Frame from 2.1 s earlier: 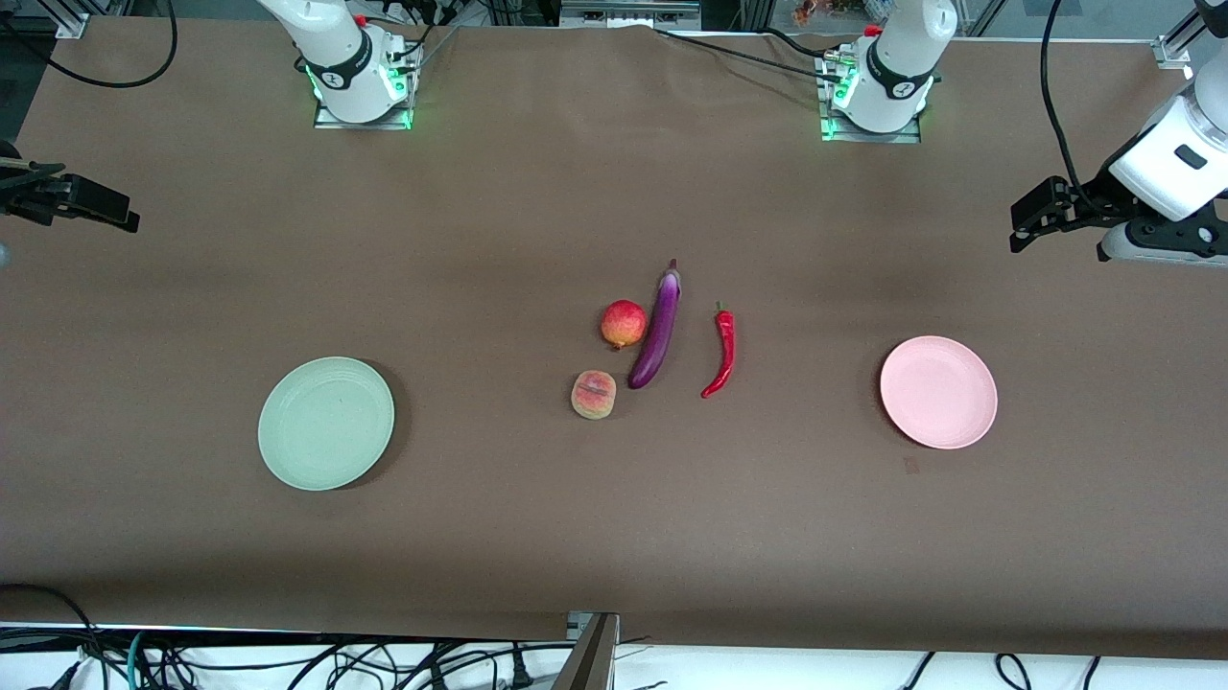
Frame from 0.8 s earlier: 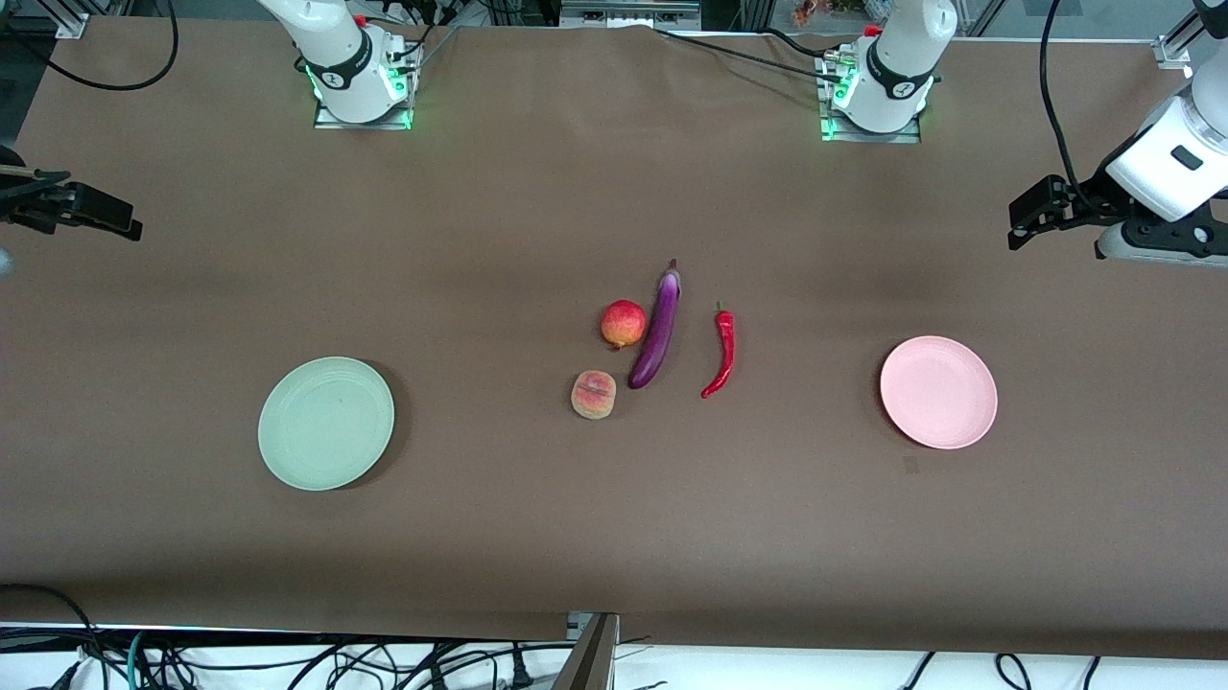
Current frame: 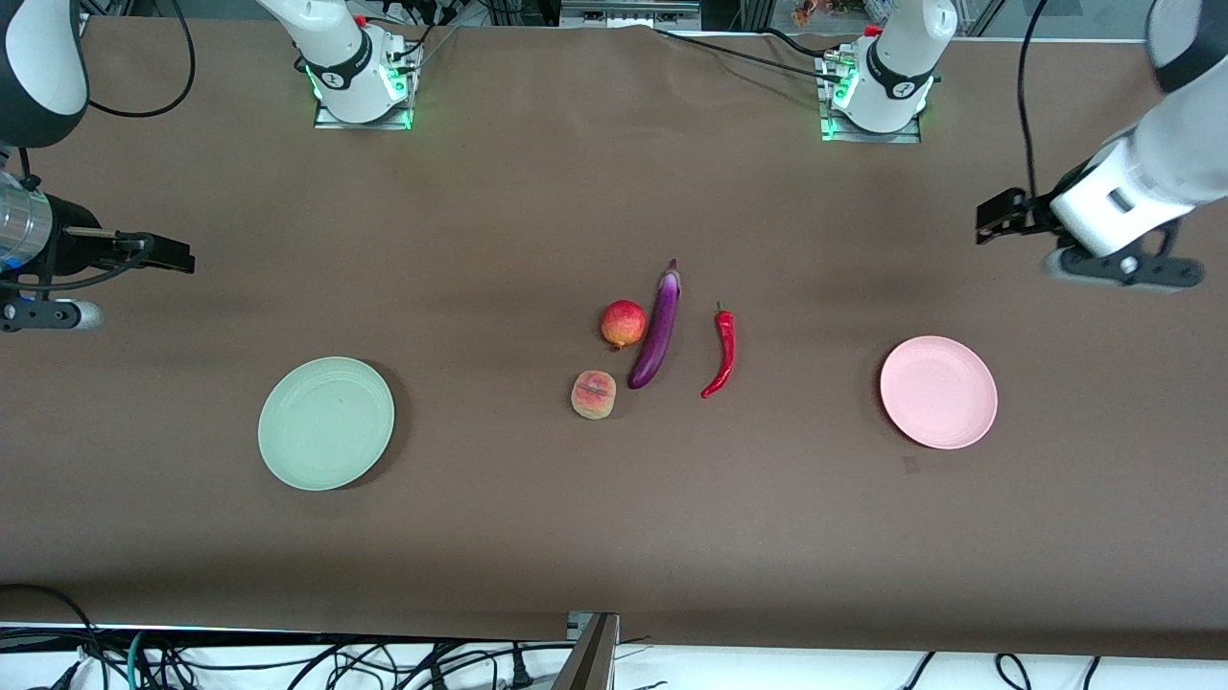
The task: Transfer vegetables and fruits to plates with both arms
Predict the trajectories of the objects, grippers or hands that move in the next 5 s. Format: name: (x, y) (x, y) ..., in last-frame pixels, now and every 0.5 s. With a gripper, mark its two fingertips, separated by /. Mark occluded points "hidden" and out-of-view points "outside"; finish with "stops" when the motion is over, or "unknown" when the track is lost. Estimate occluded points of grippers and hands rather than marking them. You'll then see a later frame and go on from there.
red pomegranate: (624, 324) (624, 324) (624, 324) (624, 324) (624, 324) (624, 324) (624, 324) (624, 324) (605, 327) (508, 342) (354, 369)
red chili pepper: (723, 353) (723, 353) (723, 353) hidden hidden hidden (835, 384) (944, 407) (952, 411) stops
robot's left gripper: (981, 239)/(1054, 248) (859, 305)/(919, 315) (721, 335)/(775, 341) (701, 344)/(749, 352) (711, 344)/(732, 349) (734, 359)/(742, 361) (866, 387)/(875, 390) (958, 401)/(967, 405) (947, 401)/(964, 408) (893, 376)/(944, 400) (753, 329)/(804, 350)
robot's right gripper: (116, 263)/(188, 266) (187, 283)/(255, 285) (359, 305)/(417, 316) (494, 323)/(546, 343) (562, 320)/(609, 340) (586, 316)/(634, 333) (594, 321)/(640, 338) (601, 323)/(646, 339) (601, 332)/(637, 345) (484, 342)/(527, 353) (317, 379)/(360, 385)

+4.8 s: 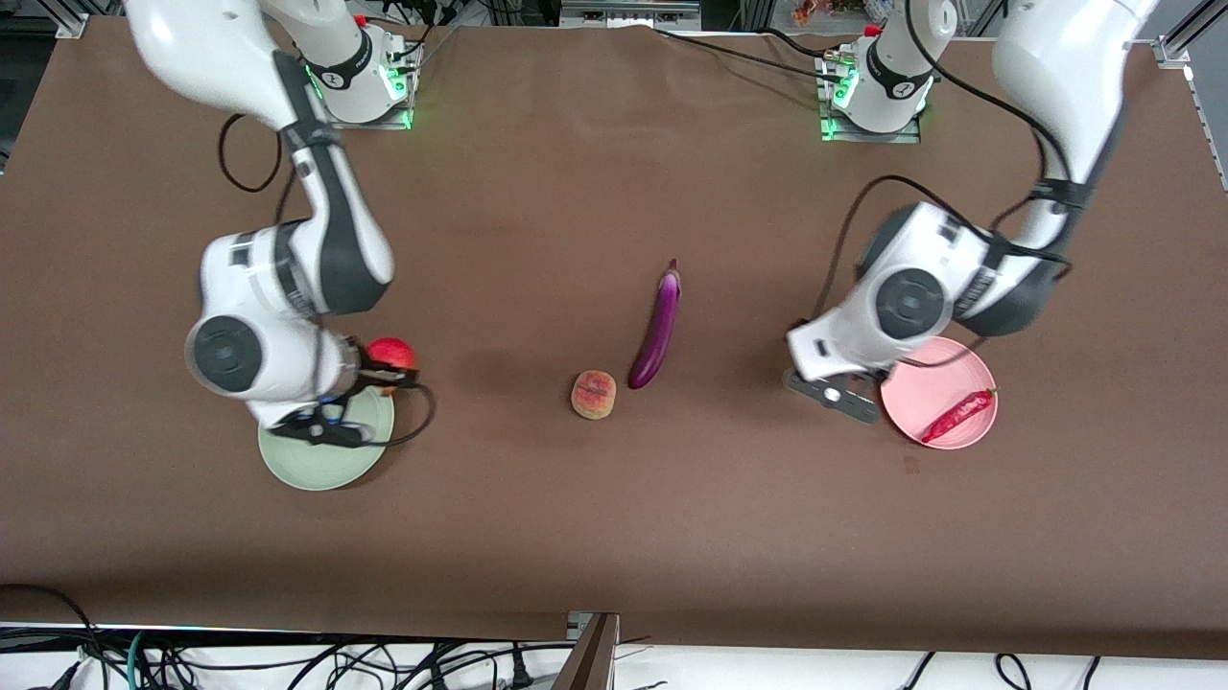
red pomegranate: (390, 362) (310, 382) (299, 397) hidden hidden (294, 397) stops
peach: (593, 395) (593, 395) (593, 395) (593, 395) (593, 395) (593, 395) (593, 395) (593, 395) (566, 398) (537, 402) (454, 410)
purple eggplant: (658, 328) (658, 328) (659, 329) (670, 335) (761, 348) (934, 362) (949, 368) (962, 377) stops
robot's left gripper: (804, 349)/(856, 373) (652, 309)/(702, 322) (637, 321)/(681, 330) (653, 329)/(672, 333) (748, 337)/(769, 339) (929, 359)/(951, 365) (943, 368)/(961, 376) (929, 363)/(975, 383) (959, 372)/(1021, 395) (1034, 333)/(1120, 354) (1034, 305)/(1119, 315)
robot's right gripper: (362, 370)/(406, 378) (278, 392)/(318, 397) (273, 406)/(314, 409) (282, 419)/(336, 418) (374, 408)/(429, 417) (504, 397)/(554, 414) (562, 383)/(611, 396) (564, 388)/(613, 399) (573, 388)/(619, 397) (553, 397)/(592, 403) (420, 413)/(464, 413)

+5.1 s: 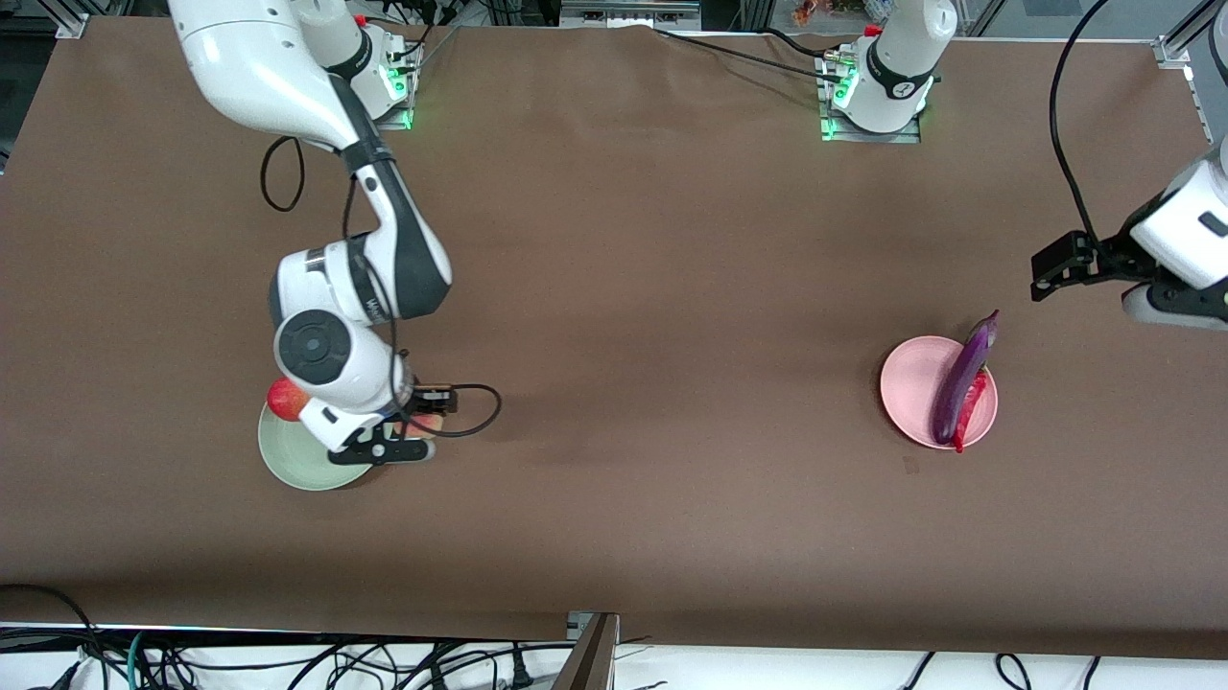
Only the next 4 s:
peach: (420, 412) (360, 409) (346, 407) (345, 394) (343, 381) stops
robot's left gripper: (1034, 295)/(1117, 304) (1024, 259)/(1103, 265) (1019, 257)/(1098, 264) stops
robot's right gripper: (395, 413)/(439, 411) (322, 410)/(365, 404) (325, 407)/(365, 401) (310, 413)/(364, 405) (252, 372)/(313, 365) (129, 277)/(200, 274) (59, 209)/(137, 208) stops

